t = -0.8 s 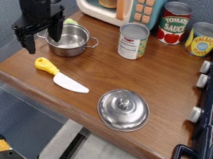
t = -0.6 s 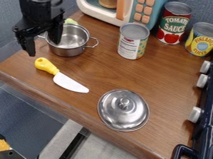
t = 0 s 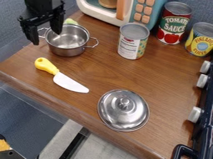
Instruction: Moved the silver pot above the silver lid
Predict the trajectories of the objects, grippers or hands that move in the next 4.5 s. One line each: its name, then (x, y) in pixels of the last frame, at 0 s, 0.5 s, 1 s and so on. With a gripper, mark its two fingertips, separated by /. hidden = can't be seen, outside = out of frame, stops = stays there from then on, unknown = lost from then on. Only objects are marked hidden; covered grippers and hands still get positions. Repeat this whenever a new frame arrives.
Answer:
silver pot: (68, 40) (68, 40) (69, 40) (76, 39) (112, 40) (157, 62) (162, 76) (154, 70) (153, 70) (152, 70)
black robot gripper: (36, 44)/(58, 34) (45, 51)/(58, 42) (52, 54)/(58, 47) (57, 49)/(63, 42) (87, 49)/(95, 41) (130, 69)/(140, 61) (140, 83)/(149, 75) (130, 78)/(141, 71) (122, 70)/(142, 63) (116, 63)/(142, 56)

